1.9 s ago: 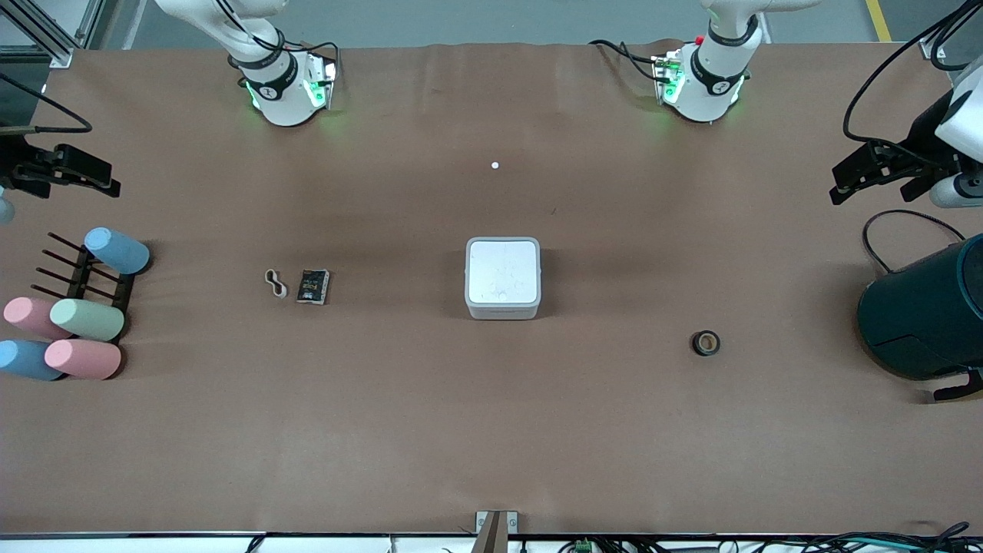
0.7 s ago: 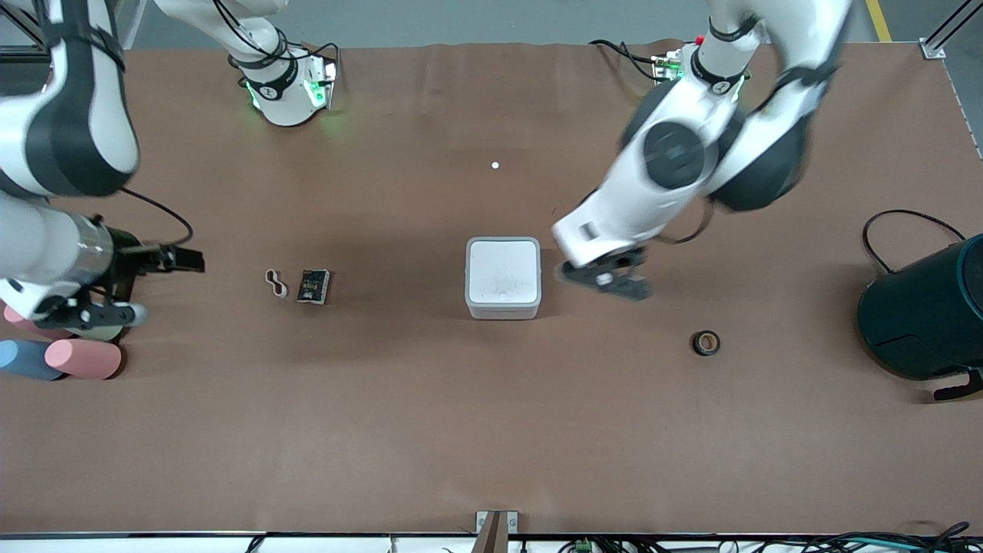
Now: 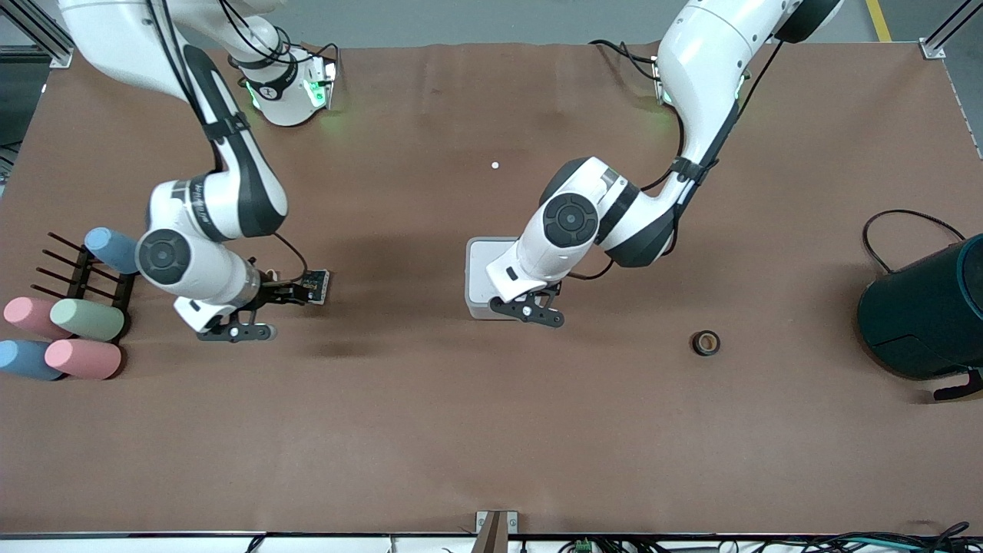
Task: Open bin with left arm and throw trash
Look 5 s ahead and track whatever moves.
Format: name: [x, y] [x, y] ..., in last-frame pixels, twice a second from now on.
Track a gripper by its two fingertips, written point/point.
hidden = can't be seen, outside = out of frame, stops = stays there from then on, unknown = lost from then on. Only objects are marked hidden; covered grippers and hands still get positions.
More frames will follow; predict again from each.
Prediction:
small black packet: [313, 287] [313, 287] [313, 287] [313, 287] [313, 283] [318, 279] [349, 281] [411, 286] [466, 283] [496, 269] [494, 277]
robot's left gripper: [516, 292]/[516, 292] [504, 296]/[504, 296] [541, 305]/[543, 306] [672, 328]/[694, 336] [697, 327]/[738, 344] [692, 332]/[732, 348] [693, 335]/[730, 351] [698, 340]/[720, 349] [695, 344]/[716, 353] [644, 322]/[667, 329] [581, 300]/[605, 304]
robot's right gripper: [257, 302]/[300, 301] [275, 301]/[315, 303] [286, 293]/[324, 297] [292, 289]/[328, 293] [304, 286]/[327, 289] [310, 273]/[323, 276] [346, 279]/[357, 289] [411, 280]/[417, 294] [474, 277]/[479, 292] [496, 260]/[502, 274] [493, 265]/[498, 279]

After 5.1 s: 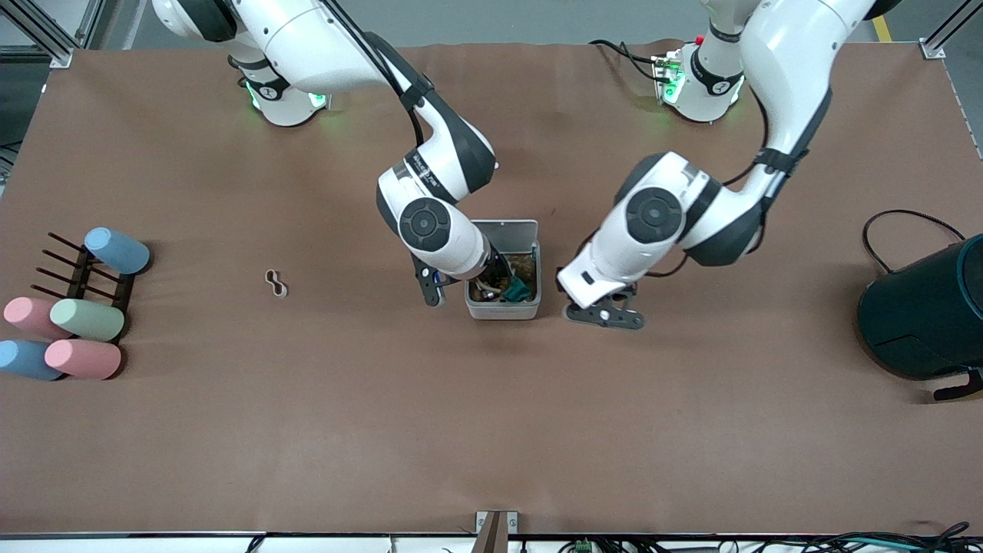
robot's left gripper: [572, 296]/[596, 300] [551, 286]/[574, 288] [534, 280]/[558, 281] [523, 277]/[547, 277] [512, 270]/[536, 270] [506, 272]/[549, 272] [546, 294]/[592, 288] [664, 314]/[714, 303] [765, 274]/[826, 272] [833, 203]/[902, 202] [860, 205]/[928, 203]
robot's right gripper: [492, 266]/[497, 280] [482, 266]/[491, 293] [479, 261]/[491, 297] [448, 268]/[458, 307] [330, 289]/[340, 322] [247, 296]/[268, 319] [245, 283]/[274, 295] [257, 284]/[292, 294] [254, 287]/[290, 295] [258, 280]/[291, 287] [277, 283]/[285, 285]

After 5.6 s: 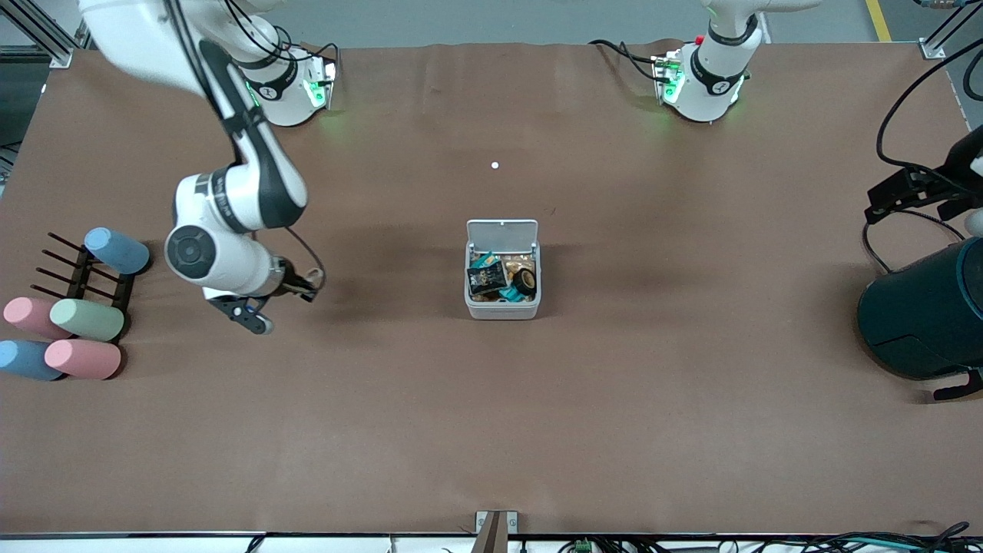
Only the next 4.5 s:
small white looped strip: [312, 281] [416, 268] [482, 252] [492, 256] stops
robot's right gripper: [303, 284]/[306, 286] [412, 273]/[414, 274] [478, 247]/[480, 249] [485, 252]/[487, 254] [484, 253]/[493, 264] [477, 245]/[504, 277] [453, 239]/[479, 275] [272, 215]/[309, 253] [100, 170]/[150, 190] [49, 142]/[110, 149]

